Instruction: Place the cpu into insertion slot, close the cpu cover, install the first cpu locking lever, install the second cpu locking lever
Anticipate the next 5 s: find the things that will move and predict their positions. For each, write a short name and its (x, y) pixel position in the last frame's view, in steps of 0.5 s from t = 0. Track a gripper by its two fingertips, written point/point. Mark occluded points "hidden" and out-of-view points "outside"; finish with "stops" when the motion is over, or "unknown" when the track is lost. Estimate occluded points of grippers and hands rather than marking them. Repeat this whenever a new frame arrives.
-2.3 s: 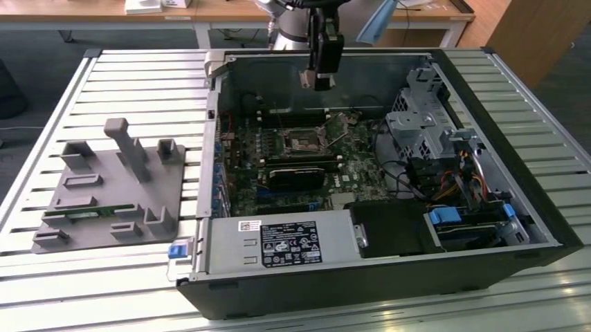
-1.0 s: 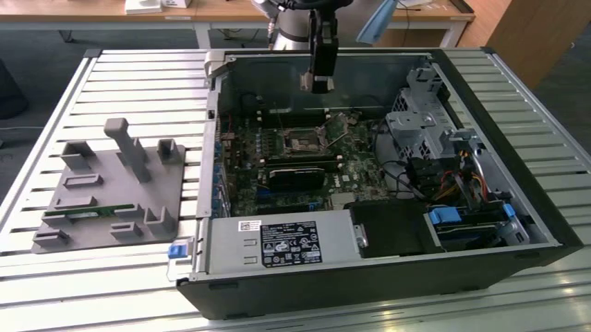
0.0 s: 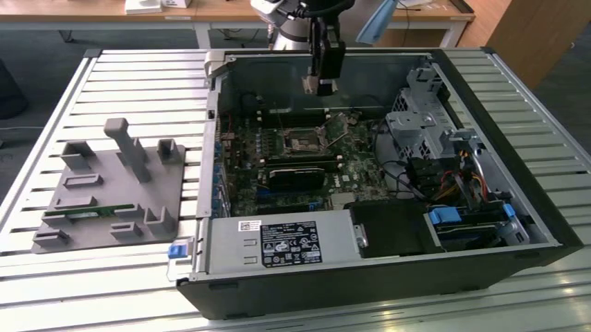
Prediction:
square cpu chip: (319, 84) (319, 86) (319, 87) (319, 89) (319, 90) (319, 92) (319, 93) (320, 94) stops
gripper: (322, 106)/(318, 89) (322, 107)/(317, 91) (322, 108)/(317, 92) (322, 111)/(317, 94) (322, 112)/(317, 96) (322, 113)/(317, 97) (322, 114)/(317, 97) stops

